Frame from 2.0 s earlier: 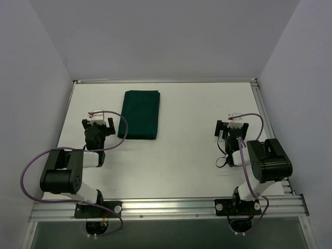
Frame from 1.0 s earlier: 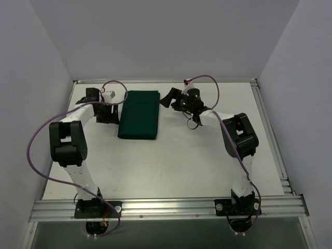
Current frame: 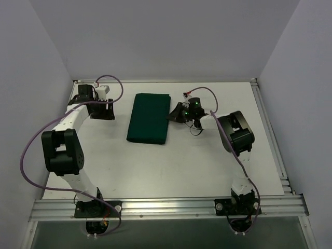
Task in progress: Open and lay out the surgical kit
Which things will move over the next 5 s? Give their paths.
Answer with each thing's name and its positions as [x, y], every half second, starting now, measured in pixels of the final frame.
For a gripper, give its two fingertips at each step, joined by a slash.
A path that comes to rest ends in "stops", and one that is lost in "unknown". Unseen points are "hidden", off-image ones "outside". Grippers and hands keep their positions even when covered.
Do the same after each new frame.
dark green surgical drape: [149, 119] [181, 123] [181, 123] [181, 123] [181, 123] [181, 123] [180, 122] [174, 121] [162, 123] stops
left gripper: [91, 118]/[114, 119] [92, 119]/[116, 121] [93, 119]/[117, 121] [93, 119]/[117, 121] [93, 119]/[117, 121] [93, 119]/[117, 121] [93, 119]/[117, 121] [91, 119]/[115, 120] [82, 117]/[107, 118] [86, 116]/[111, 119] [97, 120]/[118, 124]
right gripper: [167, 117]/[169, 119] [197, 122]/[199, 123] [199, 108]/[204, 111] [196, 111]/[201, 114] [195, 113]/[199, 115] [194, 113]/[198, 115] [185, 110]/[188, 111] [155, 105]/[158, 107] [130, 113]/[138, 116] [141, 113]/[150, 115] [153, 113]/[161, 116]

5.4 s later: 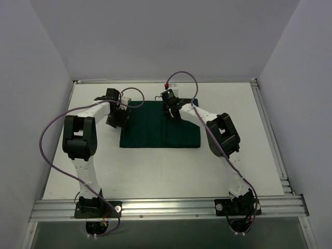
dark green surgical drape: [161, 124] [161, 124] [160, 124] [160, 124] [160, 123] [169, 123] [175, 125] [177, 125] [175, 126] [171, 133] [171, 134]
left gripper: [107, 123]/[125, 128] [112, 125]/[124, 128] [118, 126]/[123, 128] [120, 127]/[123, 128] [120, 127]/[123, 128] [120, 127]/[123, 128] [120, 127]/[123, 128] [120, 127]/[123, 128] [118, 128]/[121, 130] [112, 138]/[115, 139] [117, 130]/[129, 136]
right gripper: [164, 112]/[171, 116] [165, 113]/[170, 116] [167, 114]/[170, 116] [168, 115]/[171, 116] [179, 108]/[182, 109] [216, 109]/[219, 110] [231, 112]/[240, 119] [227, 122]/[237, 128] [227, 129]/[230, 131] [226, 133]/[229, 135] [220, 130]/[229, 136]

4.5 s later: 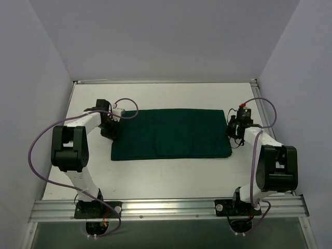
left gripper: [112, 139]/[115, 140] [117, 129]/[130, 135] [157, 163]/[163, 160] [153, 161]/[157, 159] [153, 161]/[157, 159] [152, 160]/[156, 158] [149, 156]/[152, 155] [147, 154]/[150, 153] [147, 151]/[150, 150] stops
right gripper: [226, 133]/[229, 135] [219, 130]/[229, 136] [213, 135]/[224, 141] [213, 135]/[224, 141] [213, 135]/[224, 141] [203, 140]/[214, 147] [196, 145]/[206, 155] [188, 150]/[200, 163] [187, 150]/[199, 163] [190, 148]/[199, 161] [197, 143]/[202, 155]

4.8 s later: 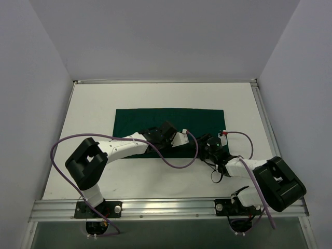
dark green surgical drape: [170, 133] [170, 133] [170, 133] [170, 133] [170, 133] [170, 133] [170, 133] [170, 133] [170, 133] [170, 131] [170, 122]
left gripper: [147, 150]/[150, 149] [147, 150]/[150, 149] [146, 153]/[154, 158] [145, 154]/[154, 160] [142, 153]/[151, 158] [143, 153]/[148, 155] [140, 153]/[143, 154] [128, 150]/[131, 151] [119, 149]/[122, 150] [113, 126]/[116, 128] [116, 101]/[119, 101]
right gripper: [196, 142]/[202, 158] [200, 144]/[204, 149] [202, 145]/[204, 148] [201, 141]/[203, 143] [200, 138]/[202, 140] [200, 136]/[202, 138] [201, 135]/[203, 138] [203, 135]/[205, 137] [204, 134]/[206, 137] [202, 110]/[204, 112] [198, 83]/[200, 85]

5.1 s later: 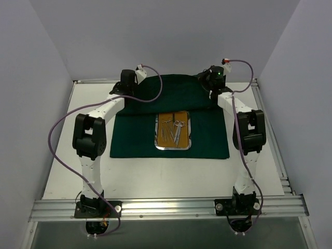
dark green surgical drape: [170, 118] [170, 115] [170, 115] [170, 116] [170, 116] [170, 116] [170, 116] [169, 118] [168, 123] [167, 131] [167, 135]
metal instrument tray with orange liner: [173, 129] [173, 129] [173, 129] [173, 129] [173, 129] [173, 129] [173, 129] [173, 131] [173, 137] [171, 145] [171, 149]
left gripper: [118, 94]/[121, 94] [119, 82]/[122, 82] [113, 84]/[121, 86] [106, 86]/[120, 90] [102, 91]/[119, 97] [107, 111]/[119, 115] [113, 132]/[118, 134] [113, 143]/[116, 144] [108, 149]/[112, 152] [98, 154]/[110, 163] [90, 147]/[107, 160]
right gripper: [197, 76]/[199, 78] [197, 69]/[199, 71] [203, 72]/[208, 77] [210, 75]/[217, 82] [216, 82]/[225, 90] [219, 106]/[225, 112] [222, 130]/[226, 134] [225, 140]/[227, 142] [226, 140]/[229, 143] [226, 143]/[236, 151] [224, 135]/[238, 146]

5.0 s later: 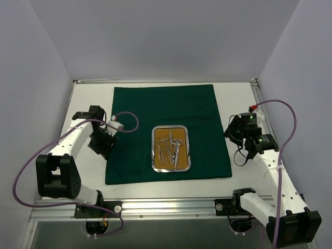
metal instrument tray with orange liner: [171, 149] [171, 149] [171, 149] [174, 149] [182, 148] [193, 148] [199, 152] stops
left gripper: [89, 146]/[107, 159] [128, 131]/[143, 142] [136, 134]/[152, 145] [137, 134]/[153, 143] [130, 129]/[147, 136] [119, 130]/[135, 136] [118, 130]/[134, 136] [122, 129]/[137, 136] [153, 134]/[168, 144] [161, 140]/[173, 152] [164, 142]/[175, 152]
right gripper: [224, 134]/[238, 145] [193, 134]/[206, 138] [186, 139]/[198, 140] [190, 139]/[196, 141] [200, 141]/[202, 143] [212, 144]/[215, 146] [218, 153]/[220, 155] [220, 146]/[229, 155] [219, 131]/[231, 135] [214, 133]/[225, 136] [211, 134]/[223, 136]

